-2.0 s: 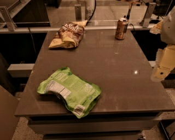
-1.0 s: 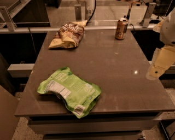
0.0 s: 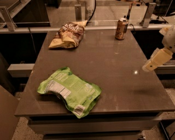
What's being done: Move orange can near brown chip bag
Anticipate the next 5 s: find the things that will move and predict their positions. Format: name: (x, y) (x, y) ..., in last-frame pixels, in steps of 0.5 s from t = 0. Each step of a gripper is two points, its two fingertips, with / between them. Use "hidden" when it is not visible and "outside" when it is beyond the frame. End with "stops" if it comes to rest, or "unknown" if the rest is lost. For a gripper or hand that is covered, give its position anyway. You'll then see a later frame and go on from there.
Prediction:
robot gripper: (145, 70)/(160, 32) (142, 67)/(158, 30) (139, 65)/(155, 29) (135, 59)/(149, 25) (132, 54)/(143, 22) (130, 53)/(143, 22) (126, 52)/(142, 22) (121, 48)/(140, 23) (119, 47)/(140, 23) (115, 44)/(137, 22) (111, 39)/(134, 19)

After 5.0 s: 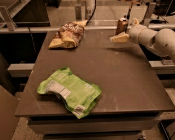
orange can: (122, 29) (122, 29) (122, 29) (121, 29) (120, 28) (119, 27) (117, 26) (113, 22) (106, 21) (101, 21) (97, 21)
robot gripper: (111, 39)/(134, 19) (109, 37)/(133, 19) (109, 35)/(131, 20) (111, 32)/(128, 23) (113, 30)/(125, 24) (113, 29)/(123, 24) (112, 28)/(122, 22) (107, 25)/(118, 19) (101, 24)/(111, 17) (97, 24)/(106, 17) (93, 24)/(102, 16)

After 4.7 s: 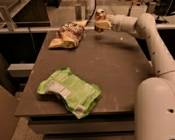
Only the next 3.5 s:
orange can: (100, 21) (96, 20) (91, 21) (85, 26) (82, 31) (80, 35) (81, 37) (82, 37)
robot gripper: (95, 24)/(105, 17) (91, 24)/(101, 16) (86, 24)/(95, 15) (81, 30)/(89, 21) (77, 35)/(86, 26) (75, 38)/(84, 30) (75, 41)/(84, 29) (74, 43)/(85, 28)

